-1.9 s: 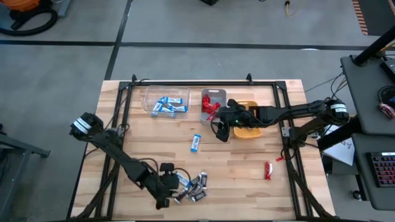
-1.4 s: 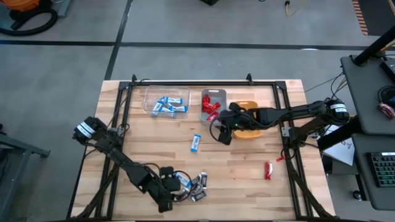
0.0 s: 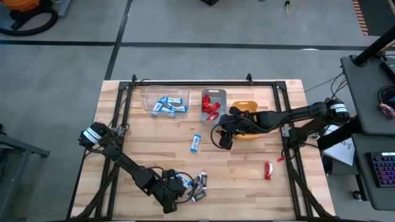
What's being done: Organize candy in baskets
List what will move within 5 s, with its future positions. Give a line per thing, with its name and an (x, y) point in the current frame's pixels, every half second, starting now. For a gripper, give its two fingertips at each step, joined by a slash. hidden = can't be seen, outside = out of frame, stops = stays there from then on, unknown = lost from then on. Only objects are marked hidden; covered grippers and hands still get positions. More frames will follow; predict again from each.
dark brown candy bar: (182, 195) (188, 177) (193, 158) (199, 147) (203, 143) (204, 143) (204, 143) hidden hidden (248, 123) (248, 123)
robot's left gripper: (180, 193)/(180, 195) (180, 191)/(180, 191) (189, 160)/(189, 160) (200, 146)/(200, 146) (203, 142)/(203, 142) (206, 142)/(206, 142) (205, 141)/(206, 143) (201, 140)/(203, 145) (196, 150)/(197, 155) stops
robot's right gripper: (216, 131)/(218, 125) (216, 140)/(218, 133) (207, 151)/(207, 144) (205, 146)/(206, 139) (204, 143)/(205, 136) (204, 144)/(204, 142) (205, 143)/(205, 142) (216, 122)/(217, 122) (247, 110)/(247, 110) stops

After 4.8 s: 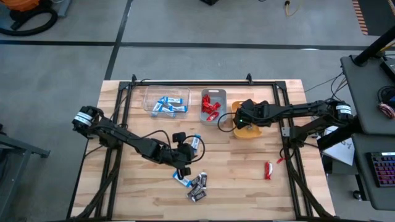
red candy bar: (268, 171) (268, 171) (268, 171) (268, 171) (268, 171) (268, 171) hidden (263, 168) (246, 161) (229, 154) (212, 121)
robot's left gripper: (196, 150)/(197, 154) (189, 147)/(190, 152) (177, 143)/(177, 146) (174, 136)/(175, 139) (175, 130)/(176, 133) stops
robot's right gripper: (245, 112)/(248, 111) (241, 115)/(244, 112) (232, 137)/(235, 133) (241, 161)/(244, 159) (264, 175)/(268, 171) (267, 174)/(274, 170) (265, 174)/(271, 170) (265, 174)/(267, 173) (256, 173)/(257, 172) (229, 158)/(229, 157) (210, 127)/(210, 126)

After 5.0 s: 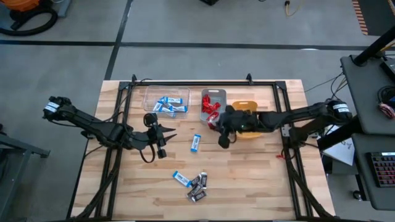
red candy bar: (212, 121) (217, 110) (214, 111) (211, 113) stops
blue and white candy bar: (182, 179) (182, 179) (182, 179) (182, 179) (182, 179) (182, 179) (182, 179) (182, 179) (182, 175) (181, 168) (181, 162)
robot's left gripper: (175, 130)/(176, 133) (175, 130)/(176, 133) (175, 130)/(176, 133) (175, 130)/(176, 133) (179, 143)/(180, 147) (181, 163)/(179, 171) (183, 173)/(180, 182) (183, 174)/(181, 183) (183, 176)/(182, 180) (182, 177)/(181, 181) (182, 160)/(181, 164)
robot's right gripper: (210, 127)/(210, 126) (214, 111)/(215, 110) (216, 109)/(218, 107) (215, 110)/(218, 105) (215, 122)/(217, 117) (225, 144)/(226, 138) (230, 158)/(230, 151) stops

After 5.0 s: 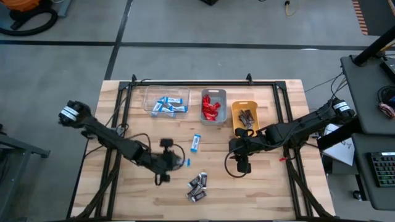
blue and white candy bar: (181, 162) (173, 119) (159, 94) hidden hidden (162, 109) stops
robot's left gripper: (182, 160)/(181, 164) (173, 115)/(175, 118) (157, 94)/(160, 96) (156, 96)/(160, 98) (166, 106)/(170, 110) (173, 121)/(176, 126) (176, 135)/(177, 141) (174, 158)/(174, 165) (184, 170)/(184, 178) (192, 178)/(192, 185) (193, 177)/(194, 183)
robot's right gripper: (230, 158)/(230, 152) (228, 157)/(228, 152) (228, 157)/(227, 152) (227, 157)/(227, 152) (226, 155)/(226, 150) (226, 154)/(226, 150) (226, 154)/(226, 150) (226, 154)/(226, 150) (228, 160)/(228, 157) (234, 171)/(234, 168) (235, 174)/(235, 171)

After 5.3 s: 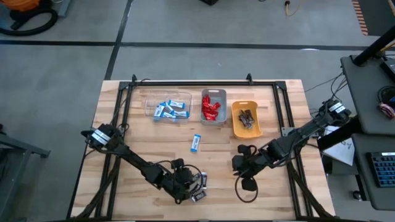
dark brown candy bar: (195, 179) (193, 176) (195, 166) (196, 163) (197, 164) (197, 164) (204, 158) (218, 143) hidden hidden hidden
robot's left gripper: (191, 175)/(192, 181) (191, 176)/(191, 177) (194, 163)/(194, 164) (195, 163)/(195, 164) (196, 164)/(196, 164) (197, 164)/(197, 164) (196, 161)/(197, 165) (194, 159)/(196, 164) (195, 156)/(197, 161) (194, 156)/(196, 160) (194, 151)/(197, 155)
robot's right gripper: (234, 175)/(234, 172) (228, 176)/(228, 173) (208, 176)/(208, 173) (203, 165)/(203, 160) (199, 167)/(200, 156) (199, 163)/(199, 161) (202, 161)/(202, 161) (228, 131)/(228, 130) (248, 112)/(248, 111) (248, 111)/(250, 109) (246, 113)/(251, 108)

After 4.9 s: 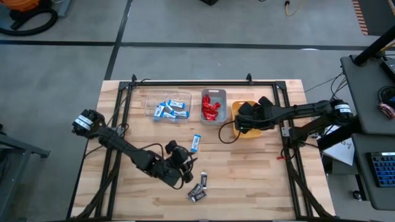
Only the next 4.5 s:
blue and white candy bar: (196, 143) (196, 143) (196, 143) (196, 143) (195, 143) (193, 142) (191, 142) (189, 141) (170, 112) (162, 100)
robot's left gripper: (195, 153)/(197, 157) (193, 141)/(198, 147) (191, 140)/(196, 146) (194, 141)/(199, 147) (193, 139)/(198, 144) (190, 142)/(194, 146) (192, 146)/(192, 147) (192, 146)/(193, 146) (167, 113)/(167, 113) (161, 101)/(161, 101)
robot's right gripper: (247, 113)/(251, 108) (246, 113)/(250, 108) (246, 113)/(250, 108) (245, 113)/(250, 109) (244, 115)/(249, 110) (244, 116)/(248, 111) (244, 116)/(248, 111) (244, 117)/(248, 112) (243, 117)/(247, 112) (243, 120)/(247, 116)

